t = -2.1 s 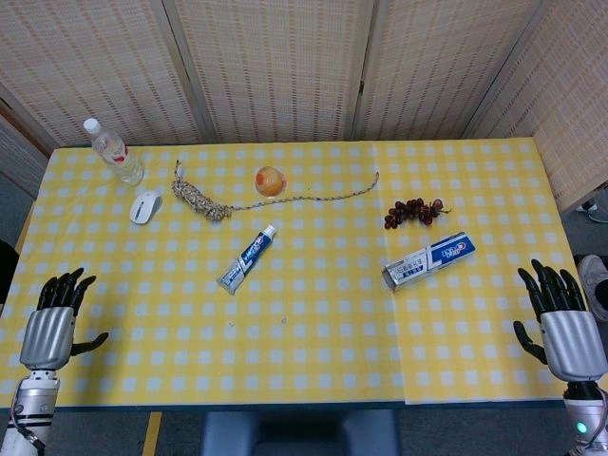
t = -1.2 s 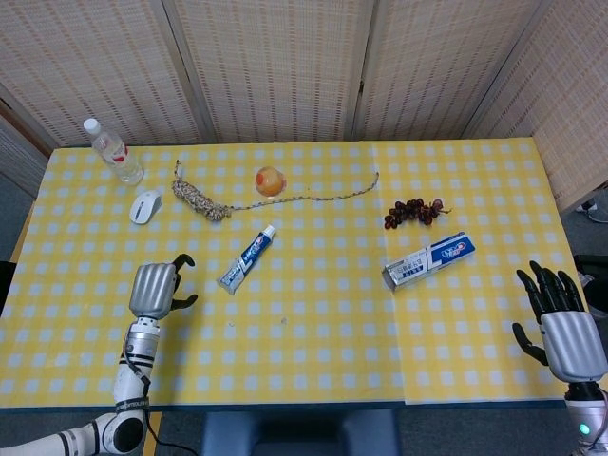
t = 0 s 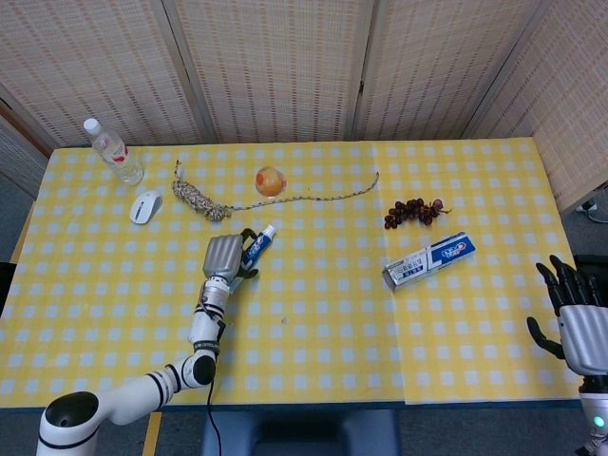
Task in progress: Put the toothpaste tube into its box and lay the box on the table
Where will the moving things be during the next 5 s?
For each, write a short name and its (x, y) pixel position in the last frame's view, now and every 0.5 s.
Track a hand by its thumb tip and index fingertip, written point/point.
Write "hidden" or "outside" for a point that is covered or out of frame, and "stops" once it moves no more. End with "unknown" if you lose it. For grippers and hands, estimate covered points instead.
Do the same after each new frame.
toothpaste tube: (247, 259) (249, 258) (247, 254) (246, 250) (246, 245) (244, 233) (237, 227) (234, 230) (230, 231) (226, 229) (221, 229)
left robot hand: (257, 272)/(256, 237) (260, 263)/(257, 232) (258, 255)/(253, 230) (256, 252)/(250, 233) (256, 248)/(251, 229) (250, 237)/(241, 220) (241, 232)/(229, 213) (237, 233)/(223, 212) (233, 232)/(218, 210) (229, 229)/(212, 207) (225, 227)/(209, 208)
right robot hand: (530, 318)/(538, 264) (534, 315)/(545, 260) (538, 313)/(550, 259) (538, 313)/(550, 258) (534, 315)/(544, 261) (525, 316)/(532, 262) (508, 315)/(507, 262) (471, 297)/(456, 250) (438, 280)/(420, 242) (419, 273)/(405, 243) (415, 274)/(402, 246)

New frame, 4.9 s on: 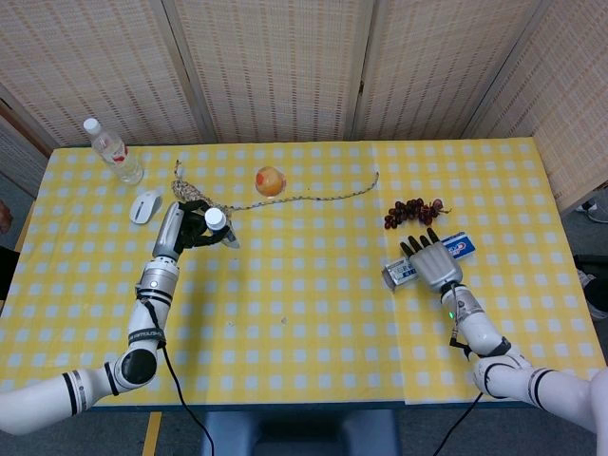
toothpaste tube: (223, 230) (212, 224) (214, 219) (227, 203) (249, 187) (270, 185) (284, 190) (295, 193) (295, 190) (302, 188) (304, 187)
toothpaste box: (429, 261) (432, 266) (412, 266) (388, 258) (358, 256) (336, 252) (322, 249) (314, 246) (313, 240) (310, 239) (307, 237)
left robot hand: (227, 229)/(211, 208) (218, 219)/(200, 208) (219, 215)/(199, 205) (232, 195)/(212, 189) (254, 179)/(233, 170) (275, 178)/(254, 167) (289, 183)/(270, 171) (302, 186)/(283, 172) (302, 180)/(284, 168) (309, 180)/(291, 168) (312, 180)/(295, 168)
right robot hand: (415, 273)/(401, 244) (415, 278)/(407, 252) (406, 276)/(398, 247) (384, 264)/(389, 235) (357, 258)/(368, 230) (336, 253)/(350, 226) (323, 250)/(337, 223) (315, 247)/(329, 221) (313, 242)/(327, 216) (310, 240)/(323, 214) (307, 238)/(320, 212)

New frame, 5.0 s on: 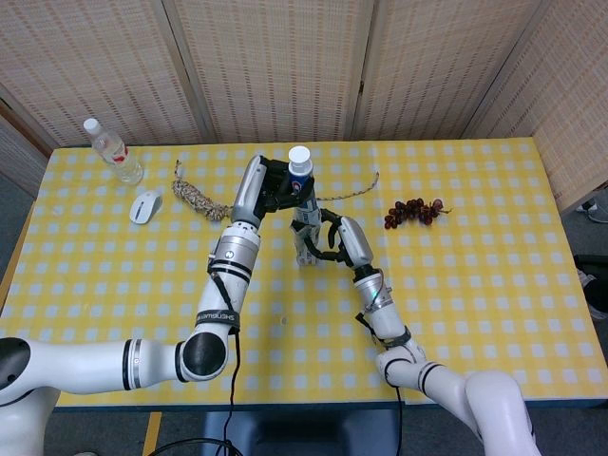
toothpaste tube: (304, 187) (293, 180) (296, 182) (299, 183) (295, 180) (294, 180) (294, 183) (296, 193) (302, 209) (313, 204) (311, 210)
left robot hand: (312, 180)/(295, 168) (300, 169)/(283, 159) (304, 172)/(287, 160) (307, 173)/(290, 161) (301, 167)/(283, 157) (297, 166)/(278, 159) (298, 170)/(278, 161) (300, 177)/(283, 168) (309, 202)/(293, 186) (321, 218)/(306, 200) (309, 202)/(274, 124)

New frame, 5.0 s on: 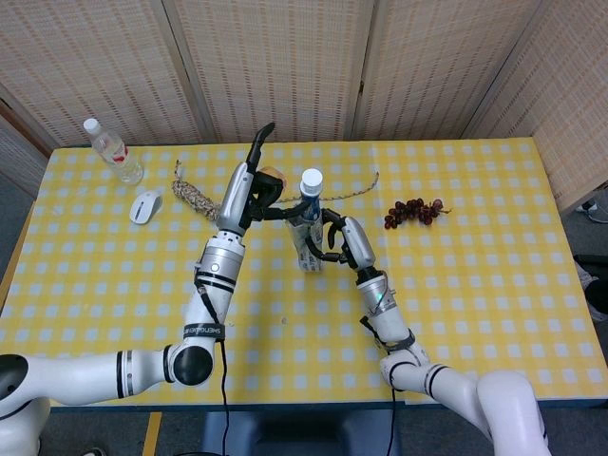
toothpaste tube: (311, 210) (309, 210) (316, 206) (318, 199) (308, 209) (308, 208) (308, 216) (307, 224) (305, 229) (305, 229) (310, 238)
left robot hand: (309, 202)/(274, 124) (295, 195)/(258, 117) (295, 201)/(262, 124) (301, 229)/(294, 162) (311, 234)/(315, 171) (308, 235)/(313, 173) (308, 245)/(315, 184) (310, 255)/(320, 199) (308, 265)/(318, 211) (305, 255)/(309, 197) (276, 239)/(277, 179)

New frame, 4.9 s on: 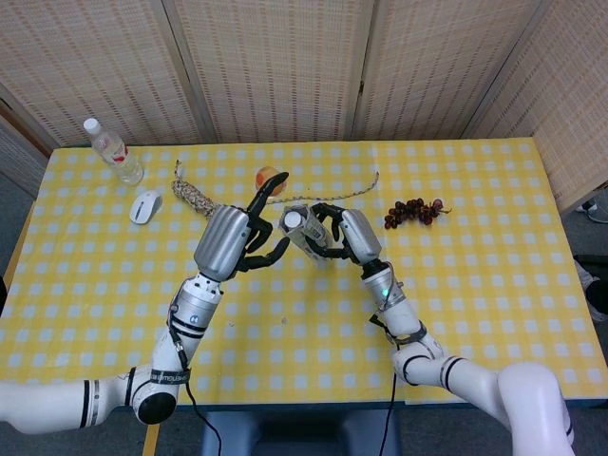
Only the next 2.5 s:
toothpaste tube: (306, 235) (326, 253) hidden hidden hidden hidden
toothpaste box: (307, 235) (329, 253) (354, 263) (359, 269) (354, 272) (352, 274)
left robot hand: (288, 238)/(288, 174) (227, 243)/(236, 198) (144, 251)/(145, 206) (115, 258)/(112, 211) (105, 258)/(99, 207) (73, 287)/(62, 233)
right robot hand: (307, 238)/(313, 208) (326, 263)/(314, 233) (348, 273)/(335, 243) (352, 280)/(338, 249) (364, 275)/(346, 232) (441, 283)/(435, 231)

